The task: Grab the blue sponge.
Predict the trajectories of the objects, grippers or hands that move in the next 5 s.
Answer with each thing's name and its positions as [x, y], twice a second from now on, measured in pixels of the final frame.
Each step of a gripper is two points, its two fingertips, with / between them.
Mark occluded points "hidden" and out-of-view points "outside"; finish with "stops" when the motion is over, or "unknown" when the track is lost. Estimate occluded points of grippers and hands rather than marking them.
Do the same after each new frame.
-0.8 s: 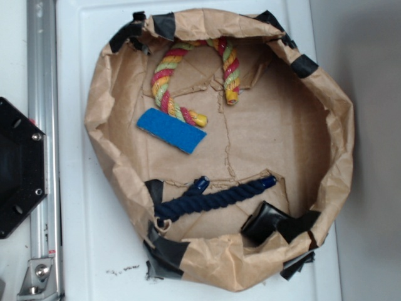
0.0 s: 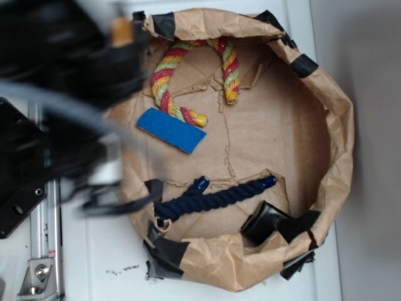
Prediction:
dark blue rope: [212, 199] [212, 199] [212, 199] [212, 199] [212, 199] [212, 199] [212, 199] [212, 199] [212, 199] [213, 202] [217, 208]
black robot gripper: [107, 85]/[97, 160] [176, 80]/[167, 141] [142, 91]/[138, 154] [155, 94]/[150, 155] [169, 97]/[163, 155] [184, 99]/[175, 154] [184, 103]/[175, 158] [181, 107]/[174, 161] [186, 100]/[182, 158] [187, 109]/[182, 167] [186, 123]/[180, 180]

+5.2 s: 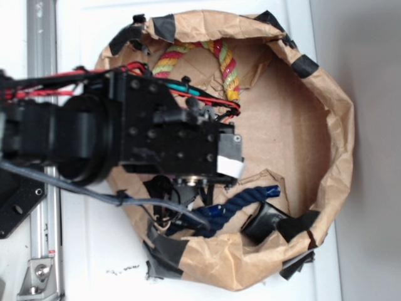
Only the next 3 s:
black robot gripper: [185, 129]/[179, 185] [151, 108]/[145, 167] [142, 100]/[138, 156] [152, 108]/[148, 149] [159, 112]/[155, 146] [187, 116]/[183, 150] [229, 119]/[226, 157]

